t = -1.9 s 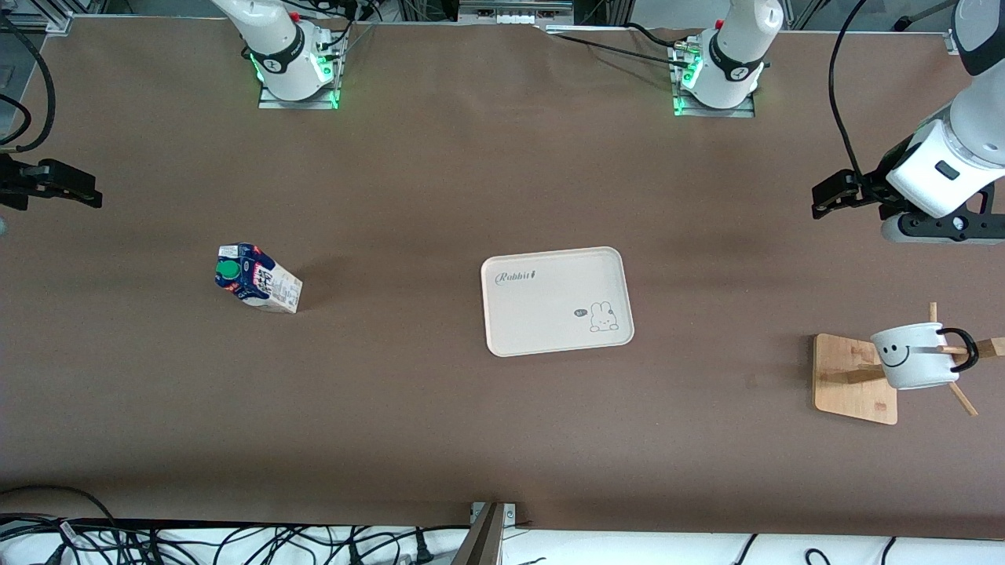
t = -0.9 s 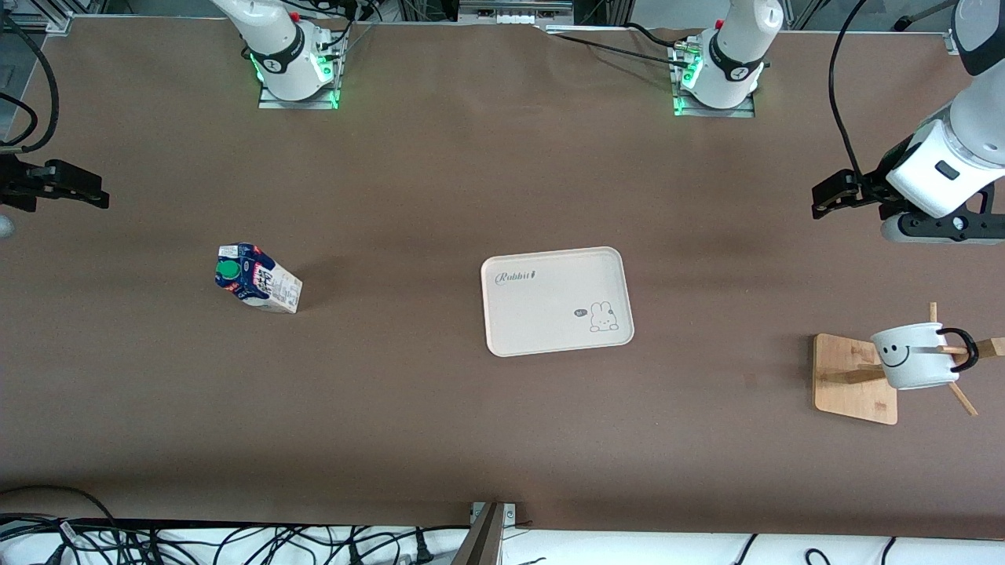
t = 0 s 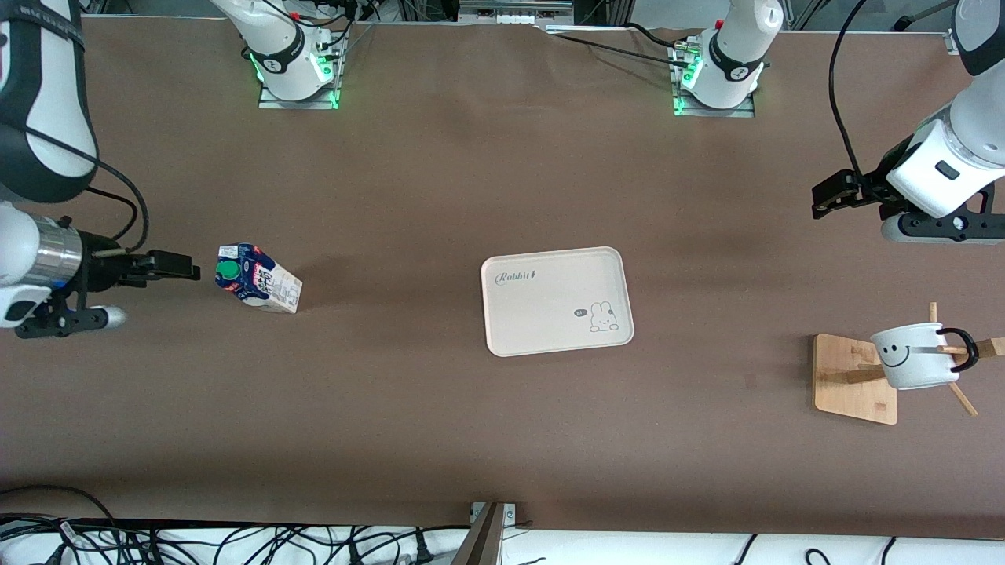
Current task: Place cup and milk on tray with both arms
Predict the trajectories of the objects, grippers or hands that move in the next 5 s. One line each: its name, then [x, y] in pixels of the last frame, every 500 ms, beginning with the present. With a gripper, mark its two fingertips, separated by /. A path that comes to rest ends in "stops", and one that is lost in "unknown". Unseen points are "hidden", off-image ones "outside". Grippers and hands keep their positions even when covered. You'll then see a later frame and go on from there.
robot's left gripper: [816, 213]/[877, 215] [821, 214]/[883, 215] [830, 215]/[891, 215] [831, 224]/[893, 223] [844, 230]/[906, 228] [850, 233]/[912, 228] [851, 244]/[912, 238] [859, 304]/[915, 296] [841, 292]/[891, 284] [845, 286]/[899, 280] [840, 311]/[892, 305]
robot's right gripper: [146, 280]/[195, 274] [168, 284]/[214, 279] [180, 280]/[224, 278] [189, 275]/[232, 276] [192, 266]/[235, 269] [206, 266]/[248, 270] [211, 263]/[253, 268] [213, 262]/[255, 267] [215, 263]/[255, 272] [211, 264]/[252, 272] [202, 263]/[245, 271]

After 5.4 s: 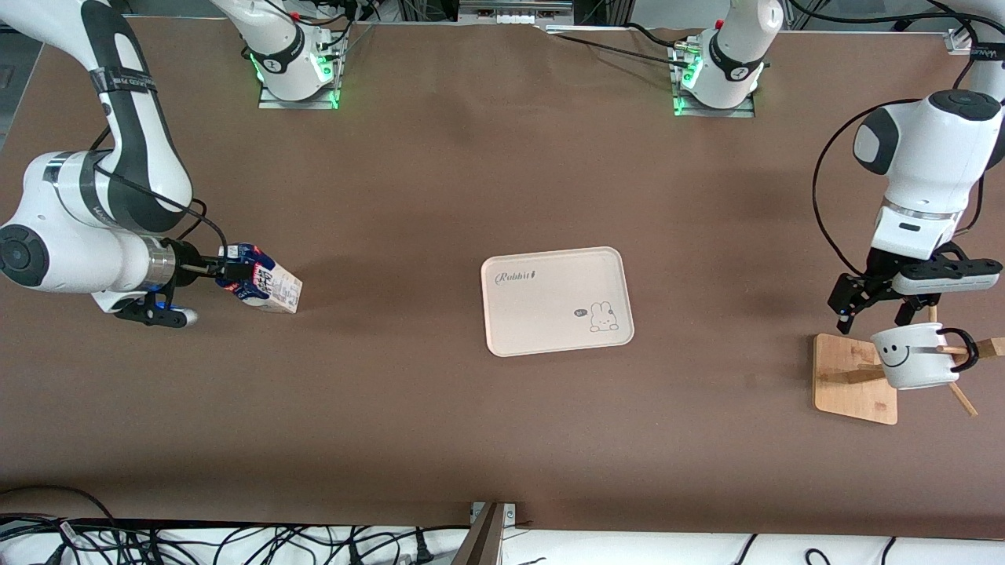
blue and white milk carton: [259, 279] [257, 279] [261, 281] [262, 278] [319, 263] [398, 258] [444, 256] [475, 264] [501, 276] [507, 283] [512, 291]
white smiley mug: [920, 355] [921, 356] [922, 355] [923, 359] [923, 358] [922, 362] [877, 363] [825, 330] [779, 287] [768, 281] [757, 276]
robot's left gripper: [844, 332]/[898, 328] [849, 348]/[905, 344] [877, 346]/[933, 340] [878, 347]/[929, 342] [885, 351]/[911, 349] [885, 353]/[890, 352] [850, 353]/[855, 353] [770, 314]/[774, 314] [755, 264]/[759, 264] [743, 250]/[747, 251] [742, 253]/[746, 254]
robot's right gripper: [206, 263]/[248, 270] [224, 263]/[248, 267] [228, 263]/[251, 267] [228, 261]/[250, 264] [275, 238]/[301, 234] [359, 231]/[386, 221] [408, 226]/[434, 217] [440, 235]/[467, 227] [477, 245]/[503, 240] [492, 249]/[517, 246] [487, 266]/[512, 263]

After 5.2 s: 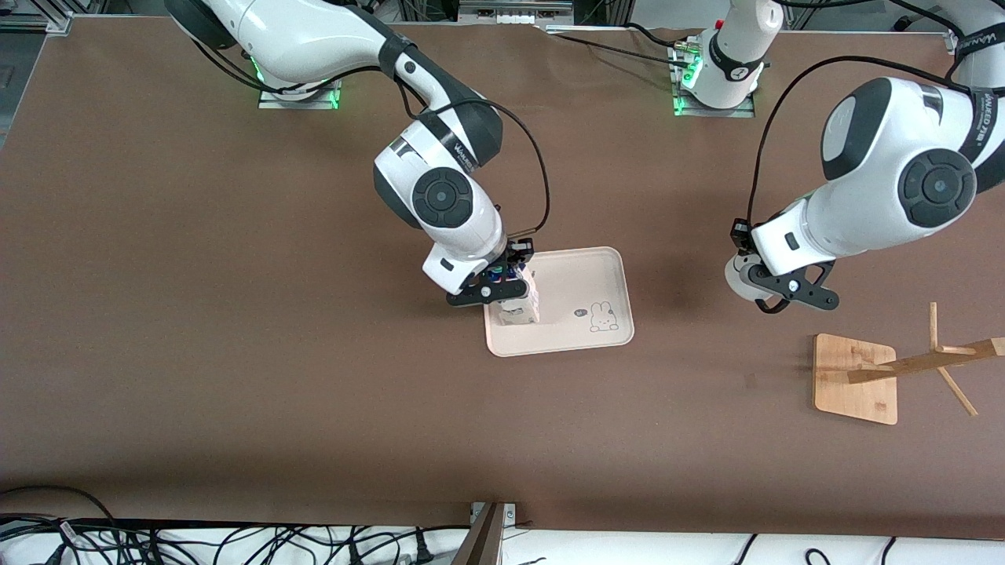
white smiley mug: [754, 275] [743, 267] [734, 260] [719, 256] [698, 251] [662, 258] [615, 274] [596, 284] stops
robot's left gripper: [742, 250]/[746, 252] [731, 243]/[735, 245] [726, 240]/[730, 242] [719, 237]/[723, 239] [689, 232]/[693, 232] [631, 264]/[635, 263] [591, 285]/[594, 283] [569, 296]/[572, 293] [571, 302]/[576, 297] [566, 315]/[588, 294] [628, 341]/[657, 305]
robot's right gripper: [488, 268]/[513, 264] [490, 276]/[518, 272] [482, 277]/[528, 271] [485, 276]/[532, 272] [436, 264]/[490, 264] [316, 277]/[371, 283] [212, 280]/[269, 289] [146, 291]/[205, 297] [86, 289]/[146, 294] [73, 286]/[136, 289] [21, 265]/[88, 271]

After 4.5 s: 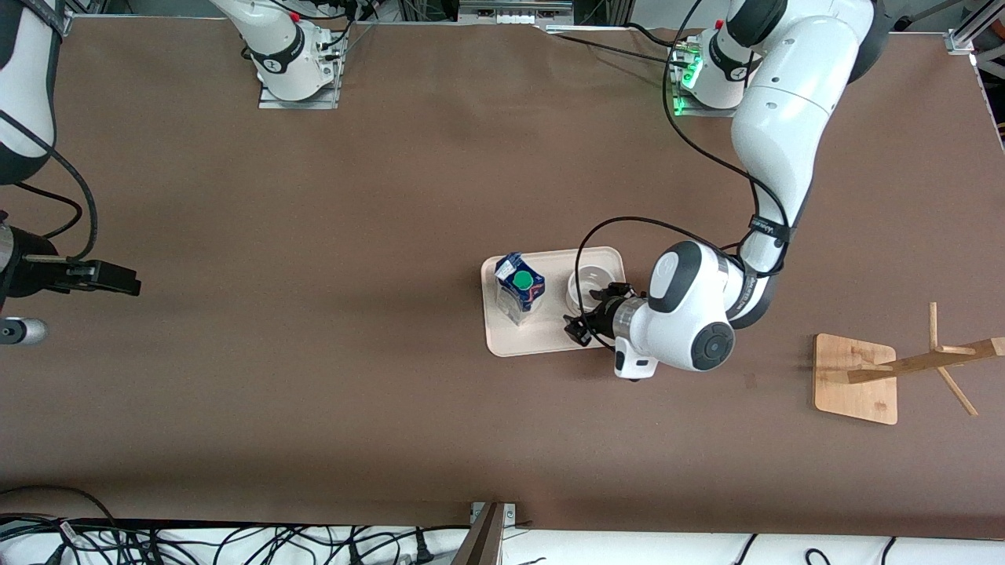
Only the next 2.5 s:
robot's left gripper: [566, 316]/[589, 295] [631, 341]/[659, 305] [686, 291]/[731, 261] [758, 228]/[814, 208] [817, 199]/[880, 197] [844, 195]/[911, 199]
robot's right gripper: [72, 286]/[135, 289] [21, 265]/[88, 271] [42, 243]/[107, 246] [54, 239]/[120, 240] [63, 237]/[130, 236] [71, 221]/[138, 220]

